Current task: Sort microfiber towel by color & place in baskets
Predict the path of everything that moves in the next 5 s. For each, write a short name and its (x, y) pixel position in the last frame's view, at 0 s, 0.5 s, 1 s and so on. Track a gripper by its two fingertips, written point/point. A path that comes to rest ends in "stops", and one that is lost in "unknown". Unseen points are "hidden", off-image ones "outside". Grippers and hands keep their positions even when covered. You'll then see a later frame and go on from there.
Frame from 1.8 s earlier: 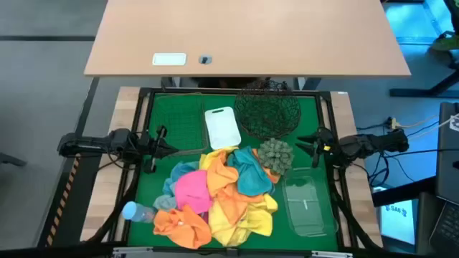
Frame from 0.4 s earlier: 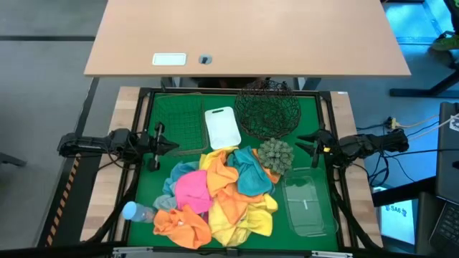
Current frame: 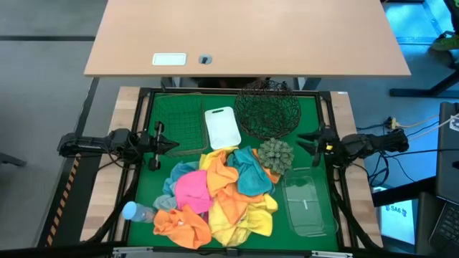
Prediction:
teal towel: (250, 172) (250, 172) (250, 172) (250, 172) (250, 172) (250, 172) (250, 172) (250, 173) (243, 164) (251, 124) (273, 87)
robot's right gripper: (296, 141)/(297, 136) (304, 132)/(304, 127) (296, 132)/(296, 126) (263, 148)/(264, 141) (249, 163)/(250, 156) (247, 167)/(248, 160) (249, 161)/(251, 155) (248, 163)/(248, 163) (240, 151)/(240, 151) (256, 106)/(256, 106) (281, 69)/(281, 69)

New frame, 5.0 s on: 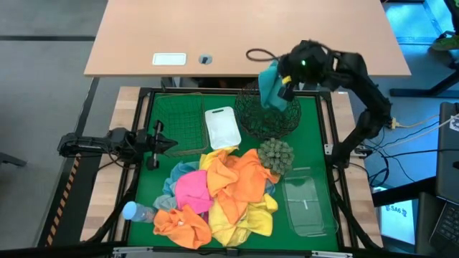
teal towel: (273, 87) (270, 112) (272, 118) (275, 119) stops
orange towel: (220, 176) (220, 176) (220, 176) (220, 176) (220, 176) (220, 176) (220, 176) (220, 176) (221, 176) (218, 163) (211, 139)
robot's left gripper: (177, 143)/(177, 143) (172, 140)/(172, 140) (168, 137)/(168, 137) (166, 129)/(165, 136) (197, 132)/(196, 141) (228, 152)/(227, 159) (231, 168)/(230, 175) (231, 172)/(230, 178) (231, 177)/(231, 177) (229, 158)/(229, 158) (207, 117)/(207, 117)
robot's right gripper: (281, 69)/(281, 69) (272, 95)/(272, 95) (276, 105)/(277, 101) (274, 104)/(278, 93) (274, 104)/(278, 93) (274, 104)/(278, 93) (274, 104)/(278, 93) (274, 104)/(278, 93) (274, 104)/(278, 93) (273, 105)/(277, 94) (269, 102)/(274, 91)

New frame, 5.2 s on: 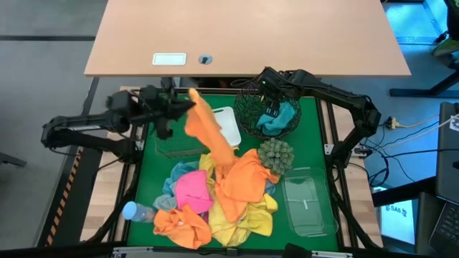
orange towel: (208, 128) (184, 114) (180, 122) (183, 135) (184, 137) stops
robot's left gripper: (194, 102)/(194, 102) (162, 75)/(162, 75) (176, 100)/(176, 100) (178, 118)/(178, 118) (184, 121)/(186, 124) (187, 118)/(190, 122) stops
robot's right gripper: (270, 102)/(274, 91) (270, 102)/(274, 91) (272, 102)/(276, 91) (255, 121)/(257, 110) (255, 169)/(253, 156) (258, 187)/(255, 174) (251, 175)/(251, 162) (251, 174)/(251, 162) (255, 177)/(254, 166) (255, 173)/(254, 172) (244, 171)/(244, 170)

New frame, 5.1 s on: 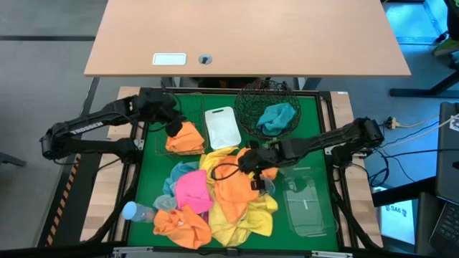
orange towel: (244, 175) (216, 151) (198, 125) (185, 127) (184, 133) (184, 131) (185, 128) stops
robot's left gripper: (184, 114)/(187, 119) (188, 118)/(189, 123) (186, 112)/(186, 118) (168, 106)/(167, 112) (168, 108)/(167, 114) (168, 108)/(167, 114) (171, 114)/(170, 120) (189, 128)/(188, 134) (196, 155)/(194, 160) (190, 184)/(189, 188) (192, 192)/(192, 197)
robot's right gripper: (241, 168)/(241, 168) (219, 133)/(219, 132) (209, 102)/(209, 101) (188, 114)/(188, 114) (187, 123)/(187, 123) (183, 124)/(186, 115) (211, 134)/(211, 124) (252, 158)/(249, 147) (271, 167)/(267, 156) (272, 172)/(270, 161) (268, 173)/(266, 163)

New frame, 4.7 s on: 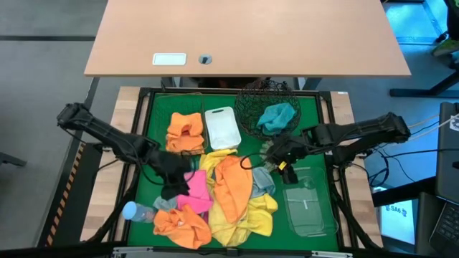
pink towel: (193, 191) (193, 191) (194, 191) (195, 191) (201, 187) (214, 172) (217, 168) (217, 166) (216, 163) (216, 166) (219, 174)
gray towel: (172, 200) (172, 200) (172, 200) (173, 199) (181, 195) (208, 185) (213, 183) (214, 181) (214, 179) (214, 181) (212, 184)
robot's left gripper: (189, 190)/(189, 195) (193, 191)/(194, 196) (195, 189)/(196, 194) (197, 191)/(197, 191) (205, 181)/(205, 181) (213, 163)/(213, 163) (214, 163)/(214, 163) (215, 158)/(215, 158) (216, 156)/(216, 156) (216, 156)/(216, 156) (210, 174)/(210, 176)
robot's right gripper: (270, 173)/(268, 163) (268, 173)/(266, 163) (268, 173)/(265, 163) (267, 173)/(265, 163) (265, 173)/(263, 163) (265, 173)/(263, 163) (251, 171)/(248, 160) (237, 172)/(233, 161) (235, 179)/(230, 168) (233, 176)/(230, 167) (231, 170)/(231, 170)

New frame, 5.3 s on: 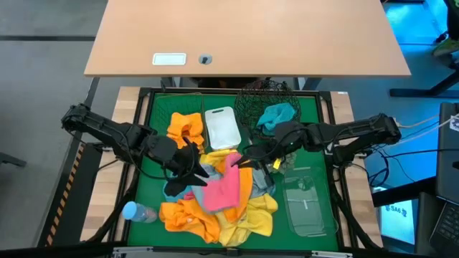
pink towel: (223, 185) (227, 141) (229, 113) (219, 124) (219, 126) (220, 128) (220, 129) (221, 131) stops
robot's right gripper: (232, 166)/(232, 166) (229, 118)/(229, 118) (229, 90)/(229, 90) (219, 104)/(219, 104) (224, 107)/(224, 107) (223, 112)/(224, 104) (228, 117)/(231, 110) (224, 121)/(228, 117) (234, 129)/(238, 124) (223, 126)/(226, 120) (240, 138)/(240, 129)

